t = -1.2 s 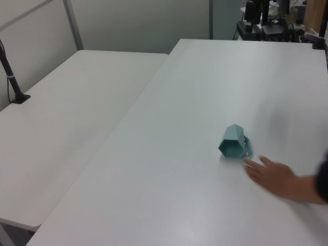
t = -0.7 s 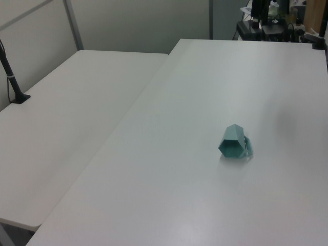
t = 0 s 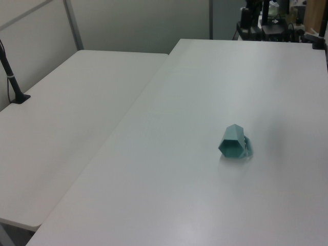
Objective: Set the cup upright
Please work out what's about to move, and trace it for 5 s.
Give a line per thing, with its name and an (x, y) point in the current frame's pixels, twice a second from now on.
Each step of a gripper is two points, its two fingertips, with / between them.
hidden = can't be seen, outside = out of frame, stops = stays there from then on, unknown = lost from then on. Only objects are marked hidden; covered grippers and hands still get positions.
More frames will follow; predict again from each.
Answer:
teal hexagonal cup: (234, 142) (234, 142) (234, 142) (234, 142) hidden hidden hidden hidden hidden hidden (223, 105)
gripper: (255, 25)/(246, 36) (240, 50)/(232, 70) (233, 93)/(225, 120) (233, 114)/(227, 142) (234, 127)/(230, 154) (228, 128)/(224, 154) (230, 132)/(229, 148) (229, 132)/(229, 135) (228, 131)/(228, 134) (225, 121)/(224, 123) (220, 95)/(220, 96)

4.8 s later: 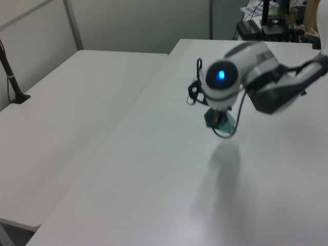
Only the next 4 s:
teal hexagonal cup: (220, 120) (228, 82) (237, 72) (239, 83) (238, 92) (237, 96) (239, 99) stops
gripper: (221, 108)/(221, 109) (231, 69)/(230, 70) (240, 62)/(240, 63) (242, 74)/(242, 75) (242, 84)/(242, 84) (241, 88)/(241, 88) (243, 86)/(238, 89) (246, 78)/(237, 84) (251, 43)/(241, 52)

